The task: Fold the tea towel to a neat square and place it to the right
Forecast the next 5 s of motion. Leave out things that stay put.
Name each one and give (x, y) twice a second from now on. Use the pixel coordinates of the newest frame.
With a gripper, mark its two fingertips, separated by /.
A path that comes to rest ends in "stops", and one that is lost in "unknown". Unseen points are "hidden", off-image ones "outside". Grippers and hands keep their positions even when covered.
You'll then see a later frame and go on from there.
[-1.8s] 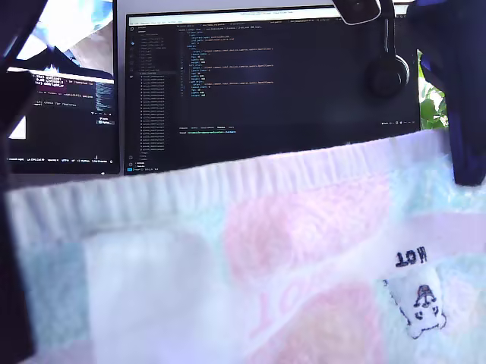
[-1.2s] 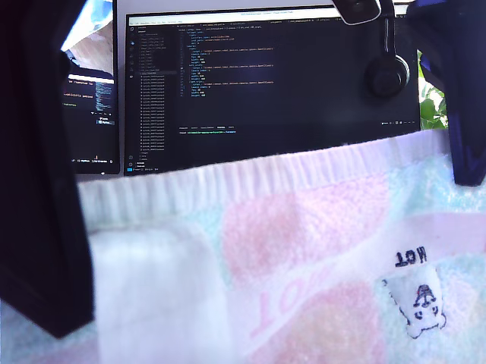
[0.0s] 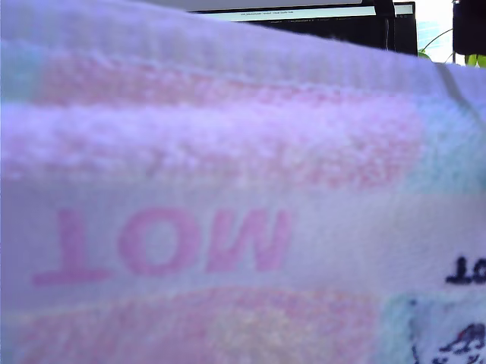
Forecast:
pastel checked tea towel: (235, 201) (208, 224) (181, 246) (186, 272) (188, 279) (190, 287) (194, 294) (201, 288) (201, 293) (202, 297) (202, 300)
left gripper: outside outside (21, 150)/(17, 147) (69, 189)/(66, 184) (78, 212)/(75, 207) (88, 230)/(85, 225) (105, 245)/(102, 240) (109, 243)/(106, 239) (115, 236)/(112, 231) (117, 251)/(114, 246) (120, 259)/(118, 254)
right gripper: outside outside (345, 184)/(351, 176) (304, 203)/(309, 197) (284, 204)/(289, 199) (280, 219)/(284, 214) (288, 241)/(291, 236) (291, 218)/(294, 213) (291, 237)/(294, 232) (291, 247)/(294, 242) (293, 253)/(296, 248)

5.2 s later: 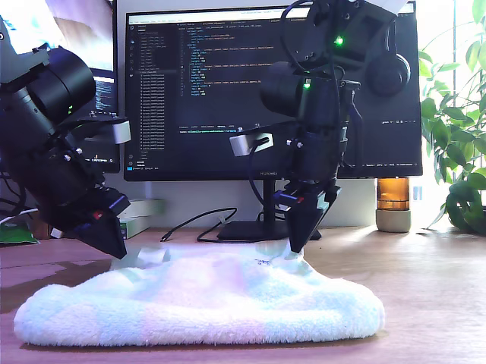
left gripper: (122, 258)/(120, 254) (112, 254)/(111, 249) (110, 205)/(109, 200) (103, 224)/(103, 218) (102, 264)/(101, 258) (110, 309)/(107, 305) (114, 319)/(113, 314) (114, 310)/(114, 305) (110, 289)/(110, 284) (111, 258)/(112, 252) (105, 249)/(108, 243)
right gripper: (295, 253)/(298, 247) (303, 251)/(305, 242) (287, 210)/(290, 203) (302, 195)/(301, 189) (308, 217)/(306, 212) (313, 275)/(310, 270) (333, 304)/(329, 299) (342, 292)/(339, 287) (345, 252)/(342, 247) (336, 211)/(334, 205) (288, 195)/(284, 189)

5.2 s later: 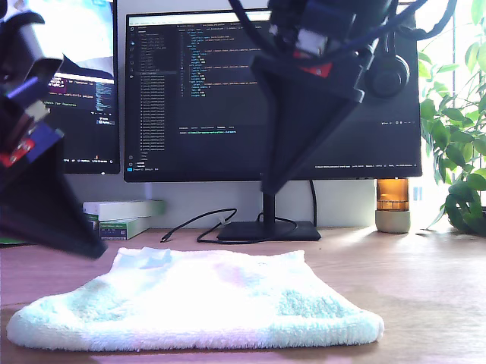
left gripper: (99, 257)/(102, 249) (61, 337)/(65, 331) (59, 321)/(65, 314) (40, 317)/(46, 310) (26, 340)/(32, 334) (78, 264)/(83, 258) (130, 188)/(134, 182) (174, 144)/(178, 138) (183, 230)/(188, 222) (189, 303)/(195, 294) (181, 316)/(187, 308)
right gripper: (270, 195)/(264, 189) (276, 194)/(271, 189) (275, 193)/(270, 188) (266, 189)/(259, 184) (266, 189)/(259, 184) (290, 158)/(284, 150) (315, 127)/(309, 117) (333, 124)/(328, 110) (325, 234)/(318, 204) (320, 327)/(312, 284) (322, 347)/(313, 302)

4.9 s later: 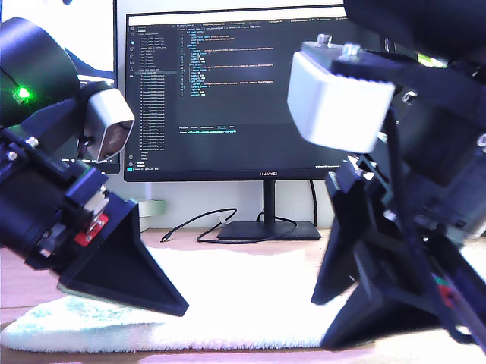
pastel checked tea towel: (197, 305) (197, 305) (197, 305) (197, 305) (198, 305) (199, 305) (187, 306) (175, 306) (169, 303) (186, 283) (181, 279)
left gripper: (181, 315)/(187, 307) (181, 317)/(186, 309) (181, 319)/(186, 311) (166, 325)/(170, 318) (172, 325)/(175, 320) (178, 326)/(181, 322) (168, 292)/(171, 287) (158, 259)/(161, 253) (147, 234)/(151, 228) (132, 243)/(137, 237) (118, 283)/(125, 273)
right gripper: (324, 347)/(315, 302) (312, 348)/(303, 304) (300, 350)/(292, 307) (299, 350)/(291, 306) (307, 346)/(300, 309) (315, 342)/(308, 311) (313, 327)/(309, 300) (311, 312)/(309, 289) (303, 288)/(303, 269) (270, 229)/(269, 215) (259, 218)/(260, 206)

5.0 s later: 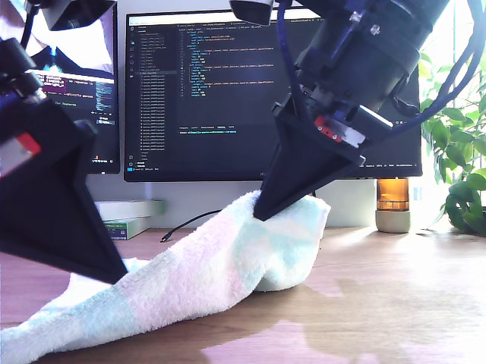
pastel checked tea towel: (181, 279) (180, 278) (180, 278) (181, 290) (182, 302) (166, 295) (149, 288) (133, 281) (135, 290) (139, 300) (141, 305)
left gripper: (118, 283)/(125, 273) (136, 315)/(144, 306) (100, 362)/(106, 362) (93, 361)/(99, 355) (85, 358)/(93, 345) (63, 329)/(70, 318) (40, 300)/(48, 291) (18, 271)/(26, 265) (25, 286)/(30, 280) (26, 306)/(33, 300) (17, 311)/(22, 304)
right gripper: (259, 218)/(260, 206) (257, 217)/(258, 204) (259, 218)/(260, 205) (307, 248)/(306, 234) (355, 278)/(352, 264) (316, 268)/(313, 255) (276, 257)/(275, 246) (237, 246)/(236, 237) (224, 243)/(224, 235) (214, 257)/(215, 248) (210, 249)/(212, 241)

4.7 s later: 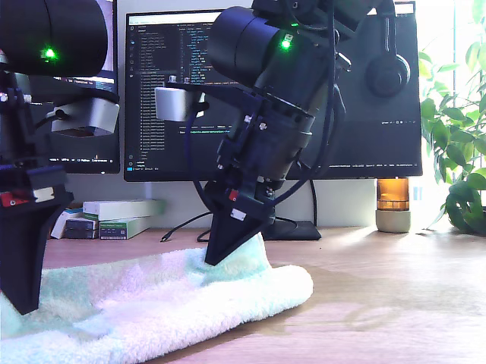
pastel checked tea towel: (141, 303) (141, 306) (141, 308) (141, 308) (141, 308) (141, 308) (141, 308) (146, 308) (151, 309) (159, 309) (183, 312)
left gripper: (26, 314)/(33, 308) (11, 309)/(14, 302) (11, 277)/(12, 270) (48, 186)/(53, 180) (64, 143)/(67, 139) (54, 178)/(58, 173) (13, 281)/(19, 274) (24, 336)/(28, 332) (58, 340)/(62, 336) (94, 344)/(98, 339) (149, 346)/(154, 340)
right gripper: (210, 264)/(212, 256) (210, 238)/(212, 231) (215, 209)/(217, 202) (231, 171)/(233, 165) (229, 131)/(228, 127) (237, 157)/(235, 152) (241, 213)/(238, 208) (252, 277)/(248, 271) (251, 284)/(247, 278) (241, 279)/(237, 273) (232, 272)/(229, 267)

